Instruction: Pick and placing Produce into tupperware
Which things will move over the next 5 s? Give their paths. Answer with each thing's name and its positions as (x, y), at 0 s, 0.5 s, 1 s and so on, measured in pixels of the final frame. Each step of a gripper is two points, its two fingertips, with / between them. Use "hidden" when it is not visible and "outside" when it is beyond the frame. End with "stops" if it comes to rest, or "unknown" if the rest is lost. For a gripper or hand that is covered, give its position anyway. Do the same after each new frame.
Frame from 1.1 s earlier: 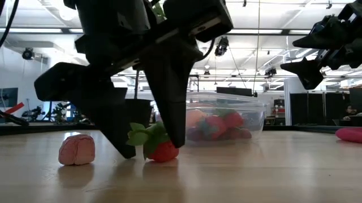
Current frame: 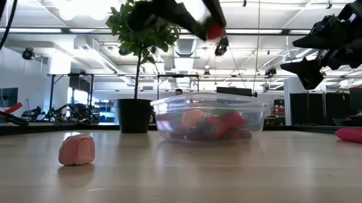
red strawberry with green leaves: (213, 29) (208, 100) (208, 114) stops
pink toy produce piece: (77, 149) (77, 149) (77, 149) (77, 149) (77, 149) (82, 147) (107, 136) (132, 125) (200, 62) hidden hidden
robot's left gripper: (208, 35)/(220, 24) (186, 76)/(208, 66) (91, 40)/outside (95, 107)/(77, 110) (80, 124)/(68, 135) (86, 141)/(77, 153) (77, 149)/(70, 157) (102, 150)/(102, 153) (198, 61)/(204, 59) (202, 78)/(218, 71) (222, 16)/outside

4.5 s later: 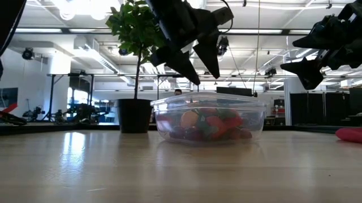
robot's left gripper: (202, 78)/(218, 71) (222, 16)/outside outside outside outside outside (79, 10)/outside (87, 31)/(75, 13) (90, 53)/(81, 37) (91, 58)/(83, 43) (92, 61)/(84, 47)

